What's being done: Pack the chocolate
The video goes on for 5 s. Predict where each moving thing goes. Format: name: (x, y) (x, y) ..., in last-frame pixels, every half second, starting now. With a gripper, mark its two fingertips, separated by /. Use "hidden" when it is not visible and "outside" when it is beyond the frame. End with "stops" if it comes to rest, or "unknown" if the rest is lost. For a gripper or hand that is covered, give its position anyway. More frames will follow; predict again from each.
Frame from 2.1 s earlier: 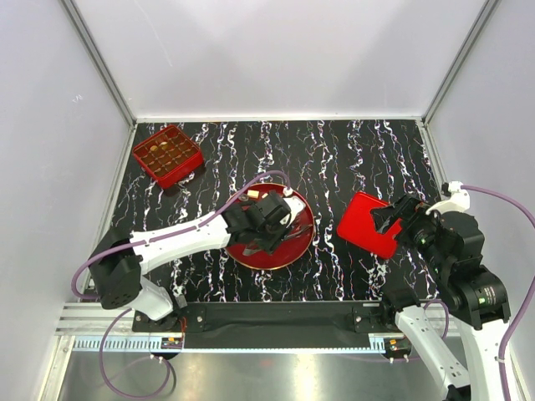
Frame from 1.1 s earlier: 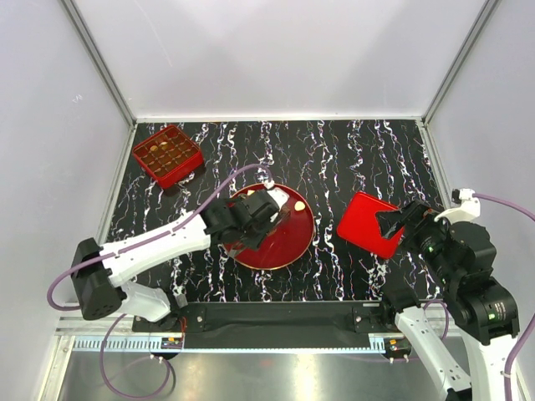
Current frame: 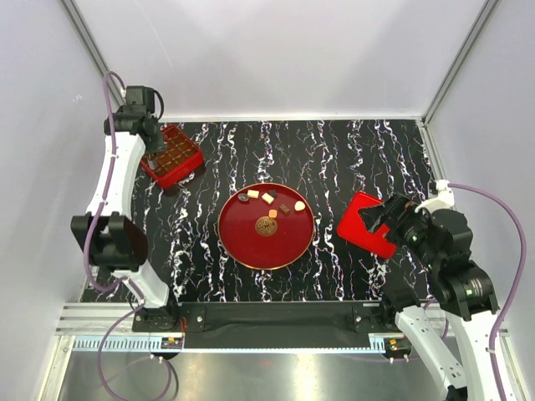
metal tongs: (155, 147) (146, 146) (148, 147) (148, 153) (149, 154) (185, 171) (241, 198) (257, 219) (260, 228) stops
robot's left gripper: (149, 153)/(156, 151) (138, 153)/(146, 151) (140, 155)/(147, 153) (141, 162)/(148, 160) (140, 164)/(151, 161) (161, 155)/(172, 153) (238, 198)/(250, 203) (247, 223)/(260, 229) (249, 231)/(261, 237) stops
robot's right gripper: (361, 210)/(384, 219) (355, 205)/(378, 214) (352, 203)/(376, 213) (352, 202)/(375, 211) (352, 202)/(376, 211) (357, 201)/(382, 210) (363, 203)/(389, 212) stops

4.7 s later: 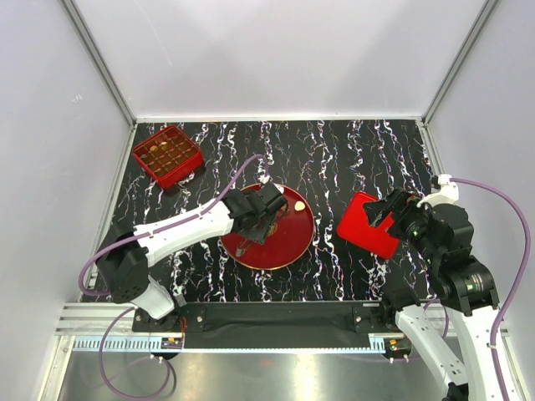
metal tongs: (259, 231) (261, 226) (239, 206) (171, 165) (153, 154) (154, 158) (155, 158) (206, 181) (262, 209) (270, 212) (272, 218)
robot's left gripper: (250, 234)/(259, 239) (251, 228)/(259, 232) (233, 209)/(242, 211) (165, 171)/(174, 170) (145, 163)/(153, 160) (146, 166)/(154, 164) (146, 168)/(157, 165) (194, 158)/(206, 159) (249, 208)/(262, 213) (261, 214)/(274, 221) (258, 221)/(271, 228)

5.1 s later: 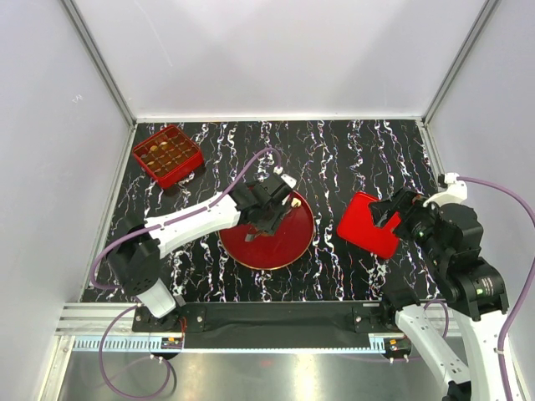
metal tongs: (273, 220) (271, 225) (269, 227) (264, 222) (234, 191) (168, 160) (162, 151) (161, 148) (170, 153) (207, 168) (232, 191)
robot's left gripper: (260, 221)/(272, 229) (262, 226)/(273, 233) (262, 230)/(272, 236) (259, 228)/(268, 234) (229, 191)/(239, 193) (165, 173)/(175, 171) (156, 161)/(165, 159) (153, 158)/(162, 156) (151, 159)/(163, 157) (202, 170)/(214, 171) (225, 199)/(237, 202)
robot's right gripper: (372, 203)/(399, 212) (370, 202)/(398, 210) (370, 200)/(398, 209) (373, 202)/(401, 210) (376, 205)/(403, 213) (362, 201)/(387, 209) (356, 203)/(381, 211) (357, 199)/(382, 208) (358, 196)/(384, 205) (365, 198)/(391, 206) (366, 199)/(393, 208)

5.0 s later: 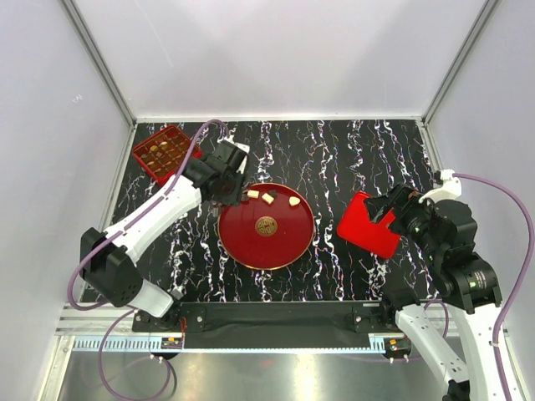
metal tongs: (232, 190) (242, 206) (237, 210) (239, 212) (238, 213) (229, 199) (205, 165) (174, 142) (171, 142) (178, 144) (203, 156)
robot's left gripper: (224, 198)/(236, 202) (231, 212)/(243, 216) (225, 217)/(238, 220) (228, 217)/(241, 221) (230, 218)/(240, 220) (227, 216)/(236, 218) (204, 174)/(213, 174) (167, 150)/(175, 149) (163, 152)/(172, 151) (162, 151)/(173, 150) (206, 165)/(218, 167)

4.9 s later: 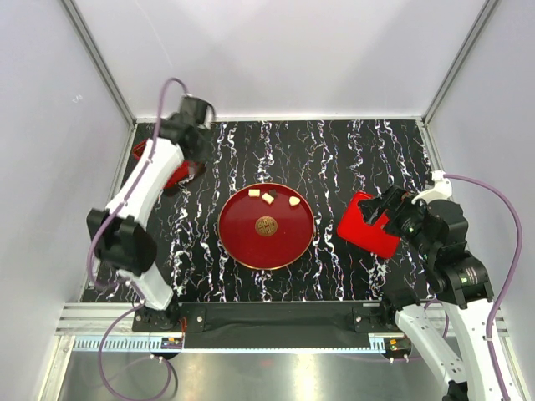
metal tongs: (197, 150) (242, 197) (255, 207) (256, 209) (256, 208) (256, 209) (230, 183) (204, 155) (187, 142) (179, 141) (176, 137)
robot's left gripper: (194, 160)/(206, 160) (238, 206)/(251, 210) (246, 209)/(258, 214) (247, 210)/(259, 215) (246, 210)/(258, 215) (246, 211)/(258, 216) (244, 213)/(254, 217) (220, 173)/(230, 174) (179, 148)/(188, 146) (171, 150)/(180, 148) (168, 147)/(182, 145)

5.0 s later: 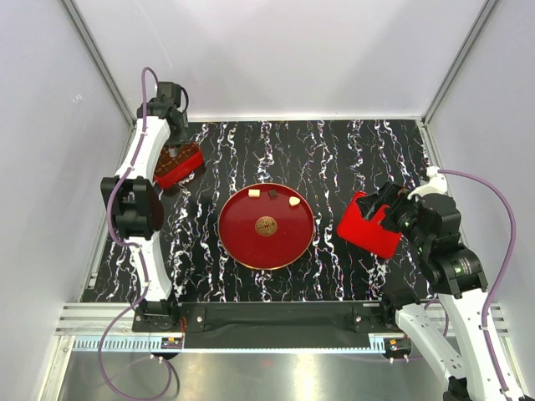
metal tongs: (176, 137) (222, 168) (237, 201) (246, 218) (248, 220) (246, 219) (231, 202) (188, 160) (184, 151) stops
robot's left gripper: (168, 147)/(182, 145) (215, 170)/(229, 172) (232, 221)/(247, 225) (238, 221)/(252, 224) (240, 221)/(253, 224) (243, 221)/(252, 223) (229, 201)/(239, 202) (181, 164)/(190, 162) (178, 156)/(186, 154) (180, 160)/(189, 159) (178, 161)/(190, 159)
robot's right gripper: (359, 199)/(384, 208) (364, 201)/(389, 210) (365, 203)/(390, 212) (365, 205)/(391, 214) (367, 204)/(393, 213) (368, 205)/(394, 213) (369, 205)/(394, 214) (366, 204)/(391, 213) (364, 201)/(389, 209) stops

